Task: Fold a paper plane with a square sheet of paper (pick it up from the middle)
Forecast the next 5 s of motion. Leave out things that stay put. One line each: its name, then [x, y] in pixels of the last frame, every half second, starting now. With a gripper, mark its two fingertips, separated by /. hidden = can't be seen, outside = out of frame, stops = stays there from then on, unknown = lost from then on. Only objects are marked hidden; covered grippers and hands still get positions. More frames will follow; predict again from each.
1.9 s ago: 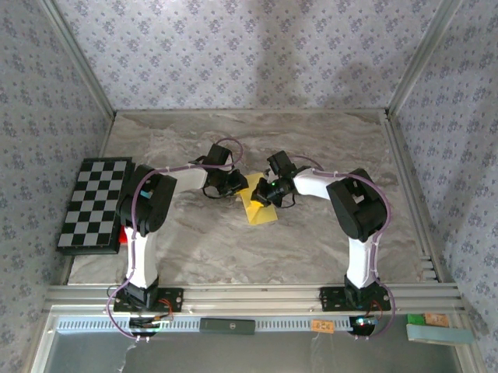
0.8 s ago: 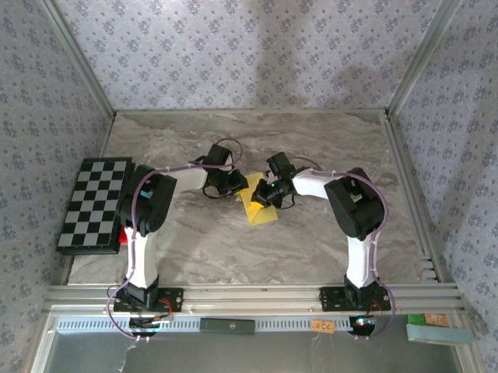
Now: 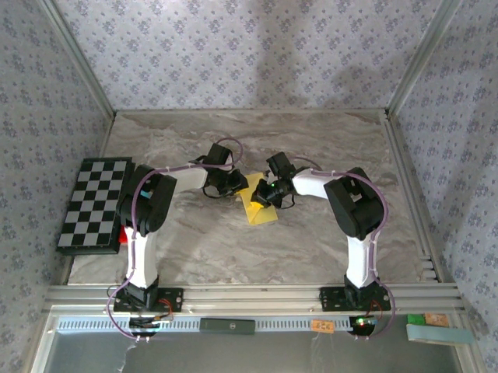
robot's left gripper: [244, 190]/[247, 188] [230, 175]/[236, 172] [225, 185]/[231, 180] [245, 193]/[245, 193] [247, 200]/[247, 199] [244, 201]/[245, 201] [245, 201]/[245, 201] [244, 201]/[244, 201] [244, 196]/[245, 196] [244, 199]/[245, 198] [248, 207]/[248, 206]

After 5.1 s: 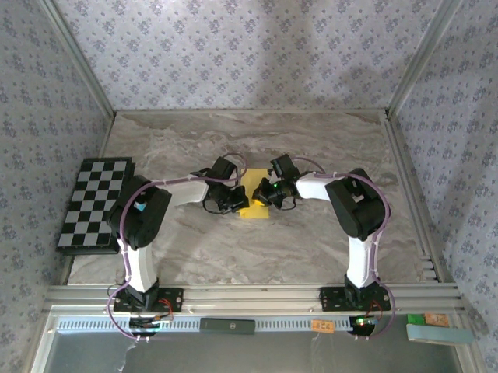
robot's left gripper: [248, 208]/[248, 208] [247, 211]/[247, 211] [241, 216]/[241, 216] [241, 209]/[241, 209] [242, 211]/[242, 211] [242, 211]/[242, 211] [241, 212]/[241, 212] [241, 211]/[241, 211] [241, 211]/[241, 211] [248, 203]/[249, 203] [248, 209]/[248, 208]
robot's right gripper: [254, 200]/[254, 200] [254, 200]/[254, 200] [253, 201]/[253, 202] [253, 201]/[253, 202] [253, 201]/[253, 201] [250, 203]/[251, 203] [254, 202]/[254, 202] [272, 183]/[272, 183] [257, 195]/[257, 195] stops

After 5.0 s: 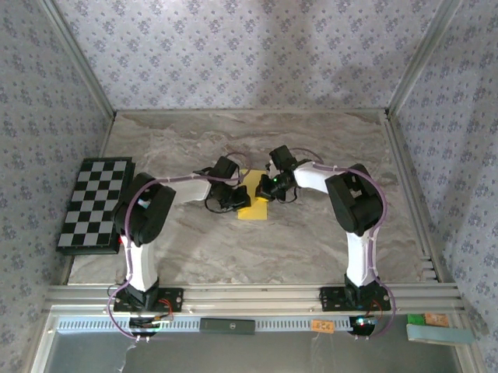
yellow sheet of paper: [252, 194] [252, 194] [252, 194] [252, 194] [252, 194] [252, 194] [252, 193] [252, 193] [251, 188] [245, 168] [241, 158]
robot's left gripper: [248, 208]/[249, 208] [233, 219]/[235, 218] [245, 192]/[248, 190] [243, 193]/[244, 192] [240, 196]/[241, 196] [240, 196]/[241, 195] [240, 196]/[241, 195] [240, 196]/[241, 195] [225, 187]/[234, 180] [225, 184]/[235, 167] [235, 175]/[240, 163]
robot's right gripper: [258, 198]/[258, 198] [258, 197]/[258, 197] [260, 181]/[266, 185] [264, 191]/[271, 195] [261, 194]/[268, 199] [258, 197]/[263, 200] [255, 193]/[258, 196] [254, 193]/[256, 194] [257, 189]/[257, 189] [250, 166]/[250, 166] [248, 156]/[248, 156]

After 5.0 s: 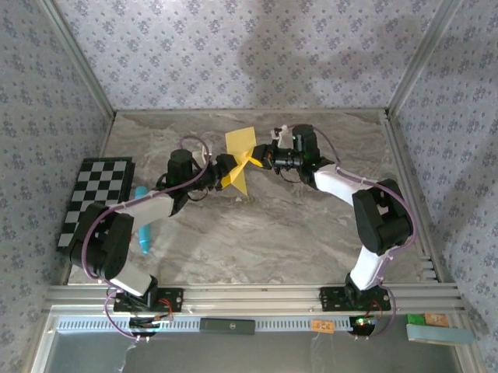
yellow sheet of paper: [240, 158] [243, 157] [231, 159] [221, 169] [218, 183] [218, 185] [220, 186] [222, 187] [227, 189] [244, 197] [246, 197]
robot's left gripper: [235, 175]/[241, 163] [237, 168]/[239, 164] [233, 171]/[233, 171] [209, 173]/[210, 174] [217, 189]/[222, 190] [228, 193]/[242, 191] [181, 182]/[200, 169] [166, 194]/[186, 176] [173, 196]/[192, 178] [195, 197]/[213, 181] [219, 204]/[230, 193]
robot's right gripper: [248, 155]/[248, 155] [249, 155]/[249, 155] [267, 157]/[274, 165] [287, 154]/[303, 163] [296, 159]/[312, 169] [292, 161]/[308, 171] [234, 179]/[248, 183] [216, 189]/[230, 191] [232, 198]/[245, 198] [243, 194]/[254, 194] [247, 199]/[256, 200]

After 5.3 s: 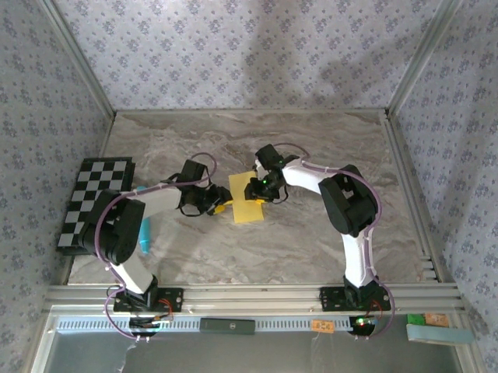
robot's left gripper: [225, 207]/[232, 201] [232, 204]/[236, 200] [231, 207]/[236, 203] [234, 207]/[238, 204] [235, 205]/[239, 203] [237, 204]/[238, 203] stops
robot's right gripper: [248, 199]/[256, 201] [249, 199]/[256, 201] [249, 199]/[256, 201] [250, 199]/[256, 201] [250, 199]/[256, 201] [249, 199]/[256, 200] [251, 190]/[265, 189] [249, 216]/[258, 202] [242, 221]/[249, 207] [243, 214]/[249, 203] [242, 211]/[245, 206]

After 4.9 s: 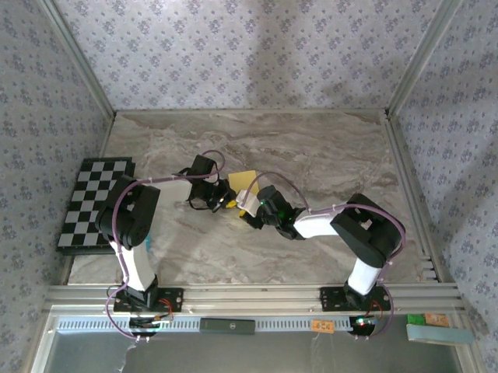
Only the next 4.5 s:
robot's left gripper: [238, 202]/[238, 202] [224, 198]/[229, 193] [229, 189]/[233, 186] [233, 194]/[235, 193] [235, 194]/[236, 194] [235, 194]/[236, 194] [235, 194]/[236, 194] [236, 193]/[236, 193] [236, 193]/[237, 192] [231, 192]/[232, 191]
robot's right gripper: [242, 212]/[246, 205] [242, 213]/[242, 213] [239, 216]/[239, 216] [238, 212]/[238, 212] [241, 210]/[241, 210] [245, 209]/[246, 209] stops

